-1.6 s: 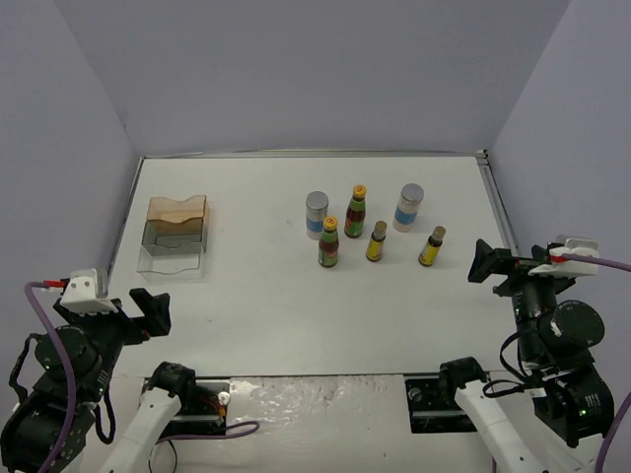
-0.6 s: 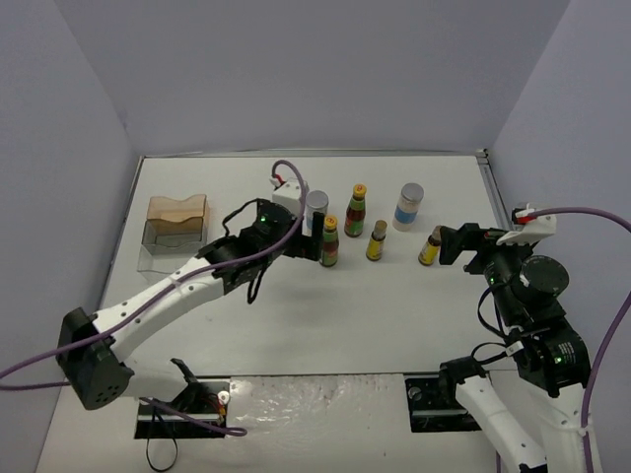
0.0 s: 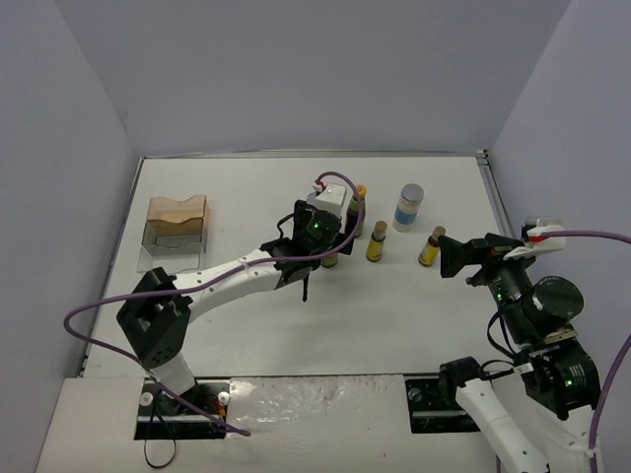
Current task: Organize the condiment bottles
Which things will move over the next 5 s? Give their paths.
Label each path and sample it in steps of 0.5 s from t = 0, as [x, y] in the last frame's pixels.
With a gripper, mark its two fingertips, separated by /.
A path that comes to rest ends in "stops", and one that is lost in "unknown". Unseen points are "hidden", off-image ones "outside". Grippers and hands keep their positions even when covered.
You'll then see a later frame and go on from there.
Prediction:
green-label sauce bottle with yellow cap: [328, 243] [319, 244] [304, 243] [217, 209] [161, 194] [157, 191] [160, 196] [162, 200] stops
robot's left gripper: [319, 224]/[351, 233] [330, 227]/[344, 230] [313, 231]/[324, 233] [205, 192]/[216, 190] [151, 179]/[161, 175] [146, 173]/[156, 169] [149, 174]/[159, 171] [153, 183]/[162, 180] [143, 186]/[166, 178] [138, 187]/[171, 175] [290, 182]/[324, 192]
robot's right gripper: [442, 236]/[484, 233] [439, 239]/[480, 234] [432, 247]/[472, 238] [421, 240]/[461, 232] [404, 232]/[442, 224] [399, 231]/[436, 222] [396, 229]/[433, 221] [397, 236]/[434, 228] [400, 242]/[436, 234] stops

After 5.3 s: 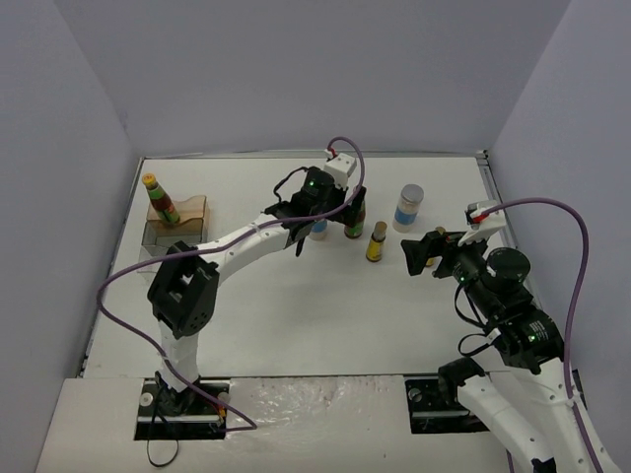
green-label sauce bottle with yellow cap: [356, 213] [357, 213] [356, 214] [326, 220] [238, 207] [177, 197] [180, 194] [185, 196] [190, 199] stops
robot's left gripper: [332, 195]/[361, 208] [353, 194]/[378, 206] [363, 196]/[371, 200] [340, 195]/[350, 199] [225, 169]/[237, 169] [168, 176]/[179, 173] [169, 174]/[179, 170] [175, 174]/[185, 171] [182, 184]/[193, 180] [173, 177]/[202, 169] [254, 182]/[289, 187]

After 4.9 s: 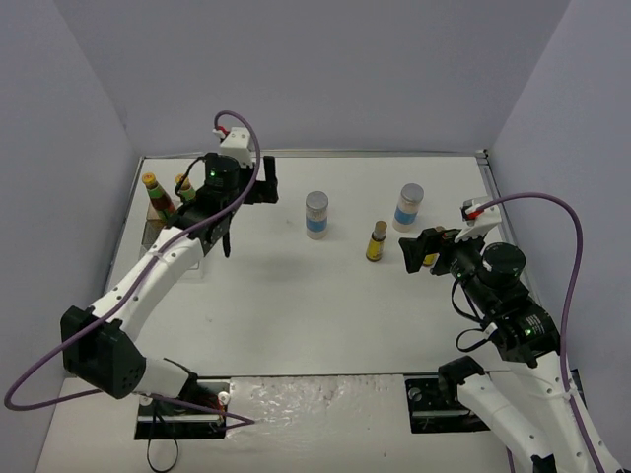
blue-label shaker jar with silver lid: [317, 215] [317, 215] [312, 216] [300, 219] [215, 214] [161, 219] [153, 222] [155, 224] stops
robot's left gripper: [241, 178]/[276, 181] [298, 204]/[330, 211] [307, 202]/[334, 207] [300, 208]/[317, 211] [192, 195]/[212, 190] [133, 212]/[152, 204] [138, 210]/[156, 203] [141, 212]/[159, 205] [141, 218]/[163, 209] [135, 226]/[168, 212] [172, 227]/[208, 219]
robot's right gripper: [401, 239]/[438, 231] [401, 240]/[437, 231] [401, 240]/[437, 231] [401, 240]/[437, 231] [399, 240]/[435, 231] [396, 239]/[432, 229] [396, 239]/[431, 229] [393, 238]/[428, 229] [392, 235]/[428, 228] [397, 196]/[436, 198] [400, 193]/[434, 199]

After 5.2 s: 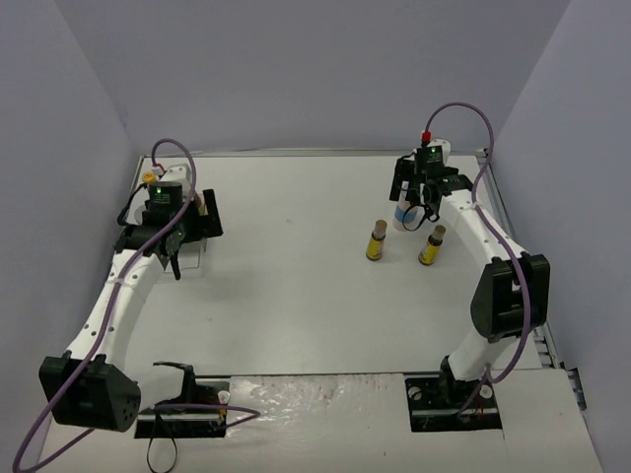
blue-label shaker jar with silver lid: [408, 207] [407, 206] [369, 215] [320, 240] [284, 259] [284, 259] [284, 259] [280, 257] [223, 222] [183, 215] [181, 218]
robot's left gripper: [184, 231]/[219, 226] [209, 243]/[244, 244] [206, 237]/[241, 239] [201, 237]/[237, 239] [207, 242]/[241, 245] [236, 242]/[268, 250] [267, 245]/[298, 255] [276, 246]/[294, 251] [241, 229]/[259, 231] [168, 205]/[187, 200] [168, 205]/[187, 199]
robot's right gripper: [398, 194]/[431, 200] [398, 197]/[418, 199] [353, 203]/[370, 199] [283, 240]/[298, 229] [272, 258]/[292, 239] [314, 230]/[346, 210] [369, 227]/[407, 219] stops

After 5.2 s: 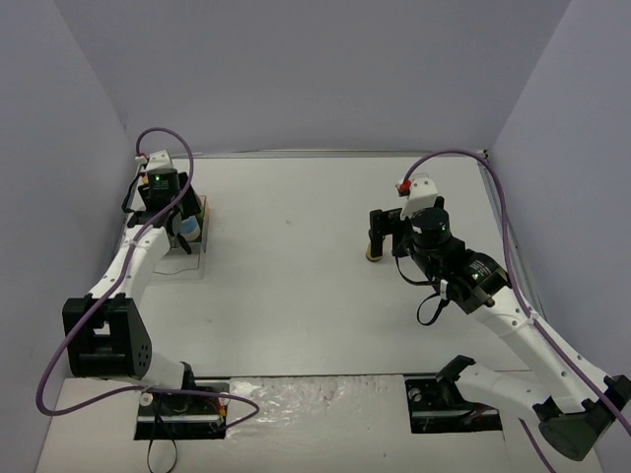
small yellow-label bottle: [377, 242] [377, 242] [377, 242] [377, 242] [377, 242] [377, 242] [377, 242] [315, 232] [233, 221] [187, 237] [153, 245]
robot's left gripper: [173, 208]/[191, 203] [180, 219]/[197, 214] [174, 221]/[206, 211] [212, 207]/[246, 205] [328, 213]/[354, 230] [372, 222]/[391, 240] [382, 228]/[393, 238] [362, 235]/[368, 240] [242, 205]/[252, 206] [146, 232]/[156, 228] [142, 229]/[152, 225]
robot's right gripper: [371, 231]/[410, 222] [371, 232]/[408, 223] [369, 237]/[407, 228] [368, 238]/[404, 230] [377, 229]/[415, 221] [382, 230]/[421, 223] [387, 233]/[426, 226] [389, 233]/[428, 227] [376, 234]/[413, 226] [365, 237]/[401, 227] [366, 242]/[402, 231]

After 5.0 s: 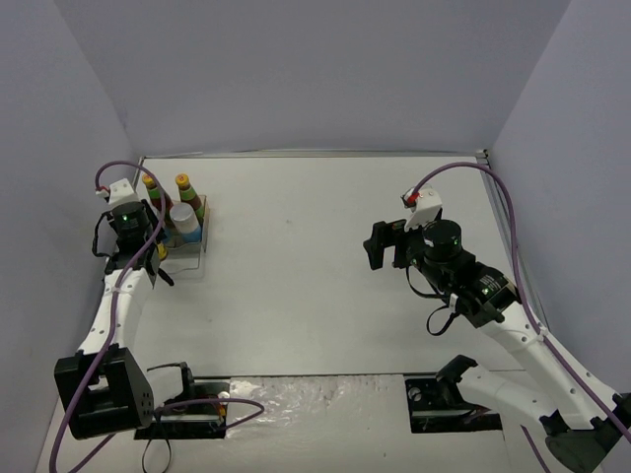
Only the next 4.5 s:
small yellow-label bottle: hidden hidden hidden hidden [432, 247] [432, 247] [430, 245] [401, 244] [342, 249] [304, 255]
robot's left gripper: [143, 229]/[152, 225] [141, 245]/[150, 241] [142, 247]/[151, 241] [125, 260]/[154, 239] [187, 226]/[224, 223] [251, 234]/[283, 245] [254, 232]/[286, 243] [253, 233]/[285, 245] [237, 239]/[271, 247] [227, 246]/[262, 252]
robot's right gripper: [366, 242]/[402, 232] [368, 245]/[403, 234] [369, 245]/[404, 235] [385, 240]/[424, 236] [413, 231]/[449, 237] [410, 232]/[441, 239] [419, 230]/[438, 236] [416, 230]/[425, 232] [321, 244]/[328, 241] [294, 253]/[307, 245]

